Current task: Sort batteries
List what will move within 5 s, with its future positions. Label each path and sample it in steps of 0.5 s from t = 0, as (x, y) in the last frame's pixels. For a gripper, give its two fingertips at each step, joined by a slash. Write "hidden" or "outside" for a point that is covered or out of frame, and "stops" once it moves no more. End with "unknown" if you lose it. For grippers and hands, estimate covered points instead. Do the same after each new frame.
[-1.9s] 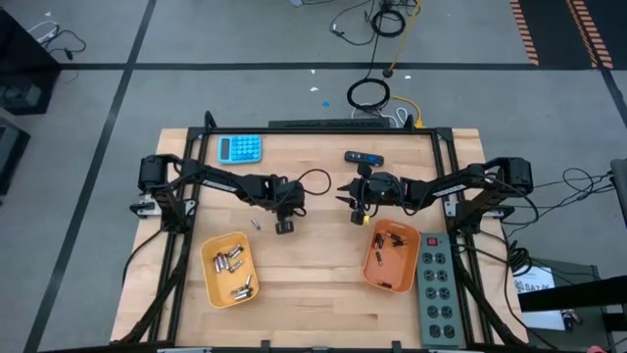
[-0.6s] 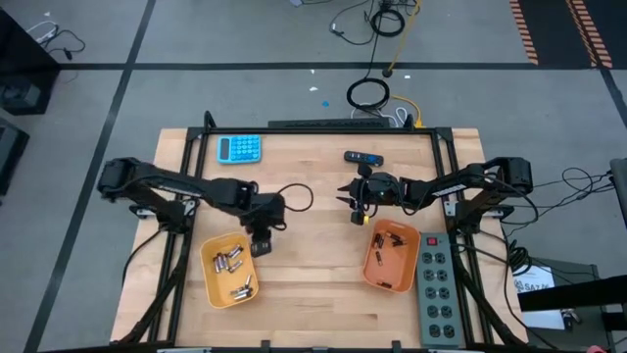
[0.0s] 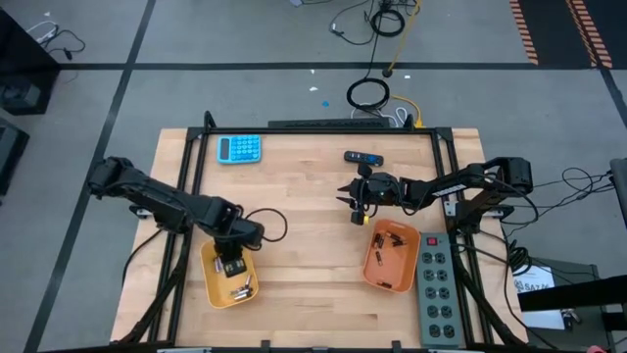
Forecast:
robot's left gripper: (231, 260)/(232, 263) (235, 254)/(236, 259) (271, 232)/(271, 237) (268, 227)/(267, 237) (260, 222)/(258, 232) (258, 221)/(255, 230) (256, 220)/(254, 225) (260, 222)/(259, 223) (266, 221)/(266, 221) (289, 194)/(291, 204) (300, 195)/(303, 205)
robot's right gripper: (336, 197)/(337, 190) (336, 197)/(337, 190) (336, 196)/(337, 190) (336, 197)/(337, 190) (336, 196)/(337, 190) (336, 197)/(337, 190) (336, 197)/(337, 190) (336, 197)/(337, 190) (336, 197)/(337, 190) (334, 197)/(336, 190) (322, 208)/(321, 195)

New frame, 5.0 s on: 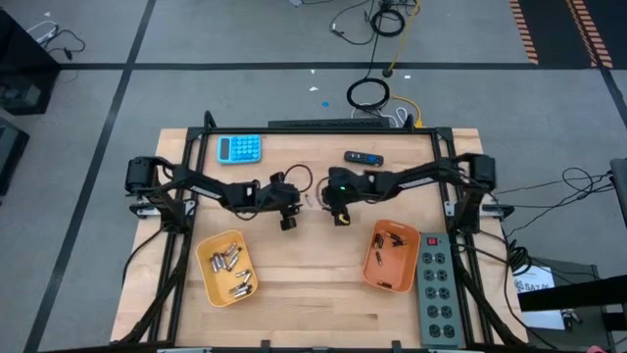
silver battery: (308, 200) (325, 197) (325, 197) (325, 197) (326, 197) (326, 197) (327, 195) (327, 195) (326, 195) (326, 195) hidden
robot's right gripper: (322, 208)/(321, 195) (326, 197)/(324, 186) (325, 197)/(324, 186) (327, 195)/(326, 184) (327, 203)/(323, 187) stops

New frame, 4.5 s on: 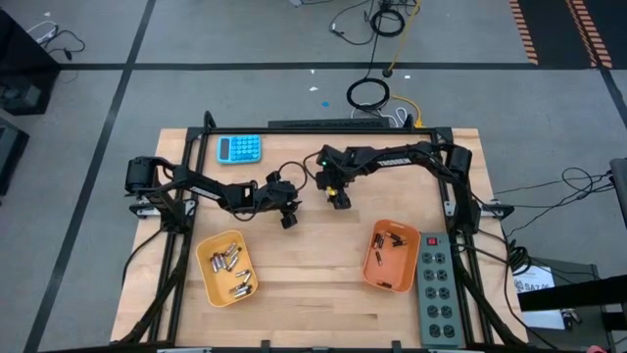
silver battery: (326, 195) hidden hidden hidden hidden (316, 207) hidden hidden hidden hidden hidden
robot's left gripper: (298, 192)/(302, 202) (298, 194)/(302, 203) (299, 194)/(302, 203) (299, 194)/(302, 203) (301, 197)/(300, 207) (306, 198)/(304, 207) (315, 207)/(312, 216) (318, 211)/(316, 218) (319, 212)/(318, 215) (319, 212)/(319, 214) (314, 216)/(314, 219)
robot's right gripper: (327, 203)/(324, 187) (330, 202)/(327, 190) (329, 200)/(327, 192) (328, 202)/(325, 193) (325, 204)/(323, 196) (320, 211)/(317, 204) (315, 214)/(311, 208) (313, 213)/(309, 207) (315, 217)/(311, 211) (317, 223)/(310, 211) (332, 208)/(329, 194)

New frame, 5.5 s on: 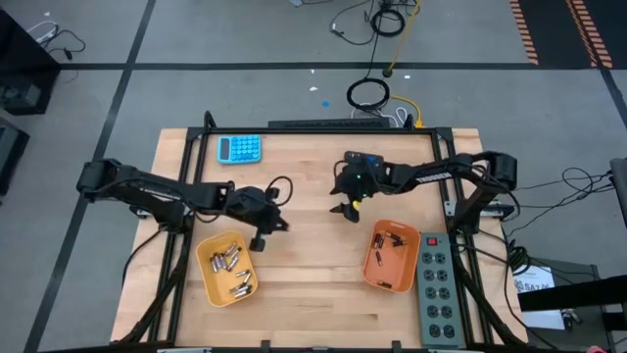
yellow plastic tray: (226, 269) (226, 269) (226, 269) (226, 269) (227, 269) (228, 264) (228, 257) (231, 252) (240, 247) (244, 245) (245, 244)
silver battery: hidden hidden hidden (235, 283) (235, 284) (235, 281) (235, 275) (237, 269) (240, 264) (245, 260) (247, 259)
robot's left gripper: (290, 226)/(290, 229) (248, 265)/(247, 266) (235, 266)/(236, 268) (225, 264)/(226, 267) (223, 262)/(224, 266) (234, 240)/(234, 245) (240, 230)/(240, 235) (244, 232)/(244, 237) (254, 234)/(254, 238) (268, 231)/(268, 235) (251, 221)/(251, 226)
robot's right gripper: (330, 210)/(330, 195) (321, 201)/(322, 184) (322, 203)/(323, 185) stops

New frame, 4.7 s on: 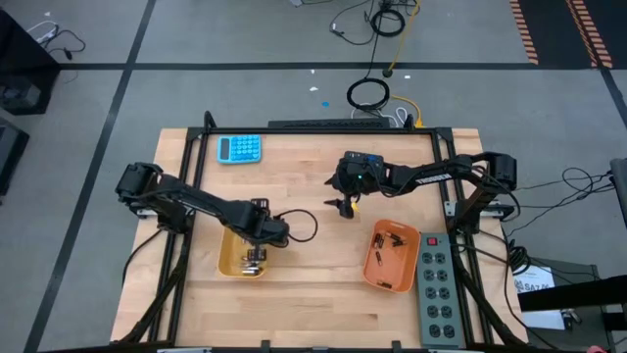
robot's left gripper: (265, 229)/(265, 233) (248, 231)/(249, 236) (265, 219)/(266, 224) (255, 204)/(256, 209) (253, 200)/(254, 204) (250, 199)/(251, 204) (245, 197)/(246, 201) (245, 199)/(246, 203) (247, 202)/(248, 206) (243, 197)/(244, 201) (245, 203)/(245, 207)
robot's right gripper: (324, 202)/(324, 184) (335, 199)/(336, 180) (343, 194)/(345, 175) (369, 178)/(374, 160) (384, 180)/(389, 162) (385, 183)/(390, 165) (395, 181)/(399, 163) (404, 173)/(411, 157) (406, 169)/(414, 154) stops

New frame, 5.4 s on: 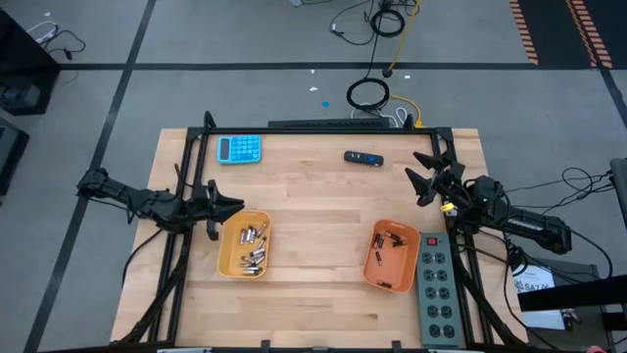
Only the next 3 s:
robot's right gripper: (406, 168)/(413, 154) (401, 184)/(404, 167) (402, 201)/(400, 182) stops

